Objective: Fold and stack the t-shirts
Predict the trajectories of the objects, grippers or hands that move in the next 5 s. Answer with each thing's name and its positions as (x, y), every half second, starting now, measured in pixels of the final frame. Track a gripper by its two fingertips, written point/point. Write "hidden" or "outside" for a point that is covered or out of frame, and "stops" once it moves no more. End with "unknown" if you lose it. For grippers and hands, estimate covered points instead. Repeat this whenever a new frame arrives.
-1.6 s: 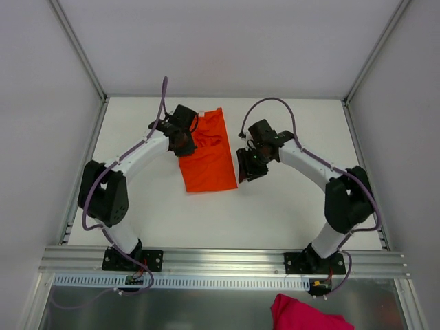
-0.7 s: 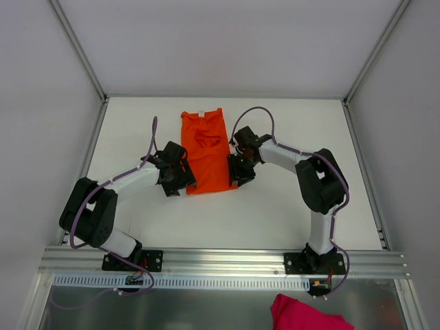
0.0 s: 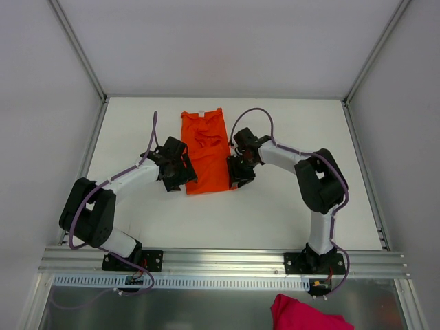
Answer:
left gripper: (179, 190)/(197, 181) (179, 190)/(197, 180) (179, 189)/(197, 180) (180, 187)/(198, 178) (181, 185)/(199, 176) (182, 184)/(200, 175) (184, 182)/(201, 174) (185, 189)/(202, 180) (186, 195)/(202, 187) (187, 201)/(202, 193) (187, 202)/(201, 194)
right gripper: (230, 188)/(239, 187) (228, 180)/(236, 179) (228, 176)/(234, 175) (232, 178)/(235, 177) (235, 180)/(238, 179) (236, 180)/(241, 180) (236, 181)/(243, 180) (236, 182)/(243, 182) (236, 184)/(243, 183) (238, 188)/(245, 187) (239, 193)/(247, 191)

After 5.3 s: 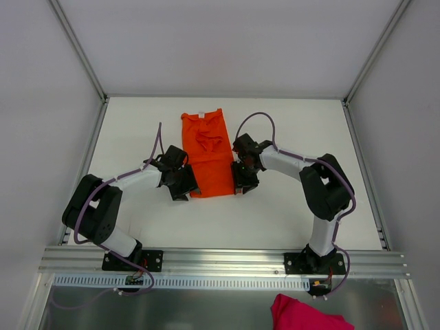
left gripper: (187, 200)/(201, 193) (189, 199)/(200, 193) (193, 197)/(196, 196) (190, 196)/(193, 195) (186, 194)/(189, 192) (188, 178)/(190, 177) (185, 183)/(188, 181) (183, 189)/(185, 188) (186, 179)/(188, 178) (186, 168)/(189, 166) (186, 157)/(189, 155)
right gripper: (235, 194)/(244, 193) (233, 195)/(242, 194) (237, 195)/(239, 195) (236, 193)/(238, 193) (233, 181)/(236, 180) (235, 171)/(237, 170) (235, 172)/(238, 171) (233, 176)/(236, 176) (228, 163)/(231, 162) (225, 153)/(228, 153) (222, 144)/(225, 143)

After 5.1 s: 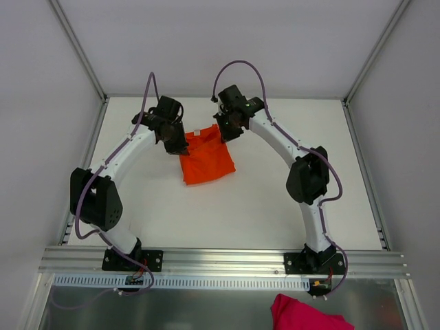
orange t-shirt: (206, 156) (205, 151) (205, 148) (205, 147) (205, 148) (204, 149) (204, 149) (204, 149) (202, 157) (193, 179) (186, 193)
left gripper: (186, 155)/(189, 153) (187, 143)/(189, 142) (185, 140)/(187, 139) (181, 140)/(184, 139) (174, 140)/(184, 136) (167, 143)/(192, 133) (181, 149)/(203, 140) (194, 155)/(214, 148) (200, 167)/(216, 161) (189, 187)/(205, 182) (181, 190)/(195, 186)
right gripper: (221, 142)/(224, 142) (222, 133)/(224, 133) (220, 126)/(223, 126) (216, 125)/(219, 125) (215, 128)/(221, 127) (218, 137)/(232, 131) (241, 146)/(251, 143) (264, 155)/(269, 154) (280, 155)/(283, 155) (282, 150)/(285, 150) (262, 164)/(265, 164)

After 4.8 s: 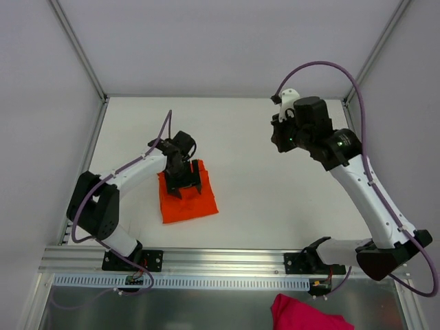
left gripper: (180, 198)/(200, 192) (181, 180)/(189, 177) (173, 184)/(187, 180) (165, 188)/(185, 183) (159, 182)/(180, 174) (154, 180)/(176, 172) (155, 183)/(173, 176) (160, 181)/(166, 179) (160, 177)/(164, 176) (157, 176)/(161, 174) (154, 172)/(161, 169)
right gripper: (279, 152)/(282, 152) (241, 178)/(243, 178) (224, 180)/(228, 179) (209, 181)/(214, 180) (204, 174)/(210, 172) (200, 172)/(207, 170) (203, 175)/(206, 174) (204, 175)/(206, 175) (200, 164)/(202, 163) (197, 160)/(199, 159) (196, 160)/(200, 159)

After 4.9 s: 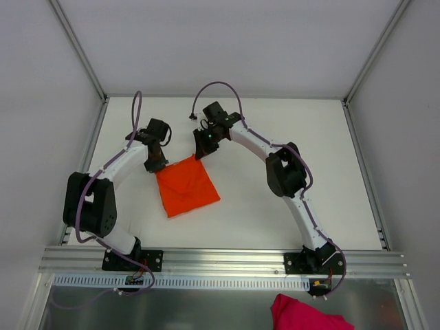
orange t-shirt: (186, 186) (186, 186) (186, 186) (186, 186) (186, 187) (186, 187) (186, 187) (187, 184) (190, 174) stops
left gripper: (155, 173)/(159, 171) (145, 169)/(171, 159) (157, 169)/(166, 164) (163, 184)/(167, 182) (164, 184)/(168, 182) (164, 176)/(168, 174) (173, 184)/(177, 183) (180, 185)/(183, 184) (181, 167)/(185, 166) (164, 173)/(189, 167) (141, 146)/(165, 164)
right gripper: (195, 159)/(198, 159) (198, 160)/(208, 157) (204, 148)/(208, 147) (199, 163)/(201, 163) (199, 173)/(202, 173) (202, 176)/(205, 175) (204, 169)/(207, 168) (219, 168)/(224, 167) (228, 176)/(237, 177) (246, 167)/(261, 162) (265, 154)/(281, 152)

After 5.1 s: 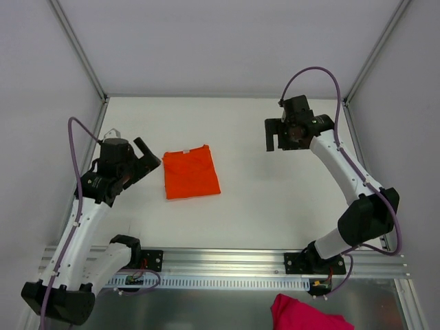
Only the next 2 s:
left gripper: (135, 140)/(159, 163) (127, 148)/(153, 167) (117, 152)/(144, 172) stops

